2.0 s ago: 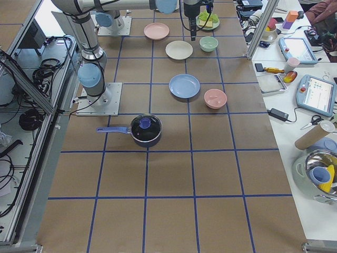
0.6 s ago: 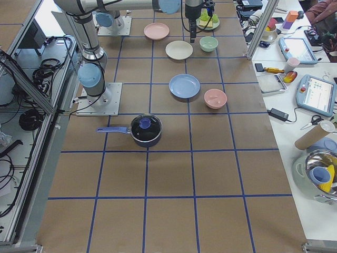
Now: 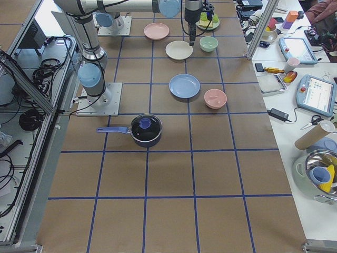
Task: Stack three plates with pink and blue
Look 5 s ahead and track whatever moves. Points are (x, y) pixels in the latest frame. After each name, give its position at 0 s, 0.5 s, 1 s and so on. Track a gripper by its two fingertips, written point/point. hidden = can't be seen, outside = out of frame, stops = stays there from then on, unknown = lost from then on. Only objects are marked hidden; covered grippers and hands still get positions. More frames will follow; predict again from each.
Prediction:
right gripper: (192, 45)/(192, 43) (192, 58)/(193, 54) (190, 74)/(191, 71) (187, 92)/(188, 88) (187, 101)/(187, 97) (187, 103)/(187, 99) (186, 101)/(187, 99) (185, 100)/(186, 98) (186, 97)/(187, 95) (187, 94)/(188, 92) (188, 91)/(188, 89)
left gripper: outside outside outside outside outside outside outside (163, 30)/(164, 27) (162, 33)/(162, 30) (160, 35)/(160, 33) (159, 38)/(159, 36)

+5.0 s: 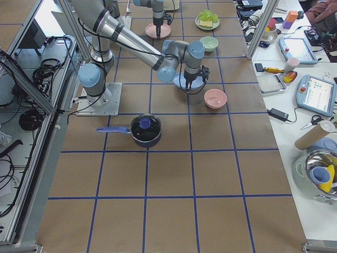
blue plate: (188, 80) (188, 78) (188, 75) (189, 73) (189, 71) (189, 68) (188, 65) (184, 52) (183, 46) (183, 42) (182, 43)
pink plate: (158, 31) hidden hidden hidden hidden hidden (179, 50) stops
right gripper: (188, 91)/(189, 89) (188, 88)/(189, 87) (189, 86)/(189, 84) (189, 83)/(189, 82) (189, 81)/(189, 79) (188, 79)/(189, 77) (187, 75)/(188, 73) (180, 60)/(181, 59) (179, 55)/(180, 53) stops
left gripper: (158, 38)/(158, 36) (166, 39)/(166, 37) (174, 39)/(174, 38) (180, 39)/(180, 38) (180, 35)/(181, 33) (181, 30)/(181, 28) (181, 24)/(181, 22) (174, 9)/(174, 7) outside outside outside

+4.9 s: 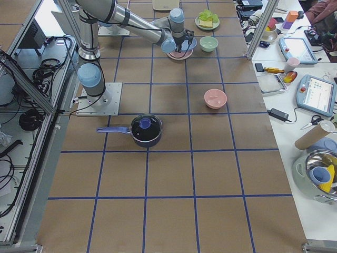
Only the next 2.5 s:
right gripper: (179, 52)/(179, 51) (180, 54)/(180, 52) (181, 56)/(181, 53) (187, 54)/(188, 51) (195, 50)/(196, 47) (202, 47)/(203, 44)

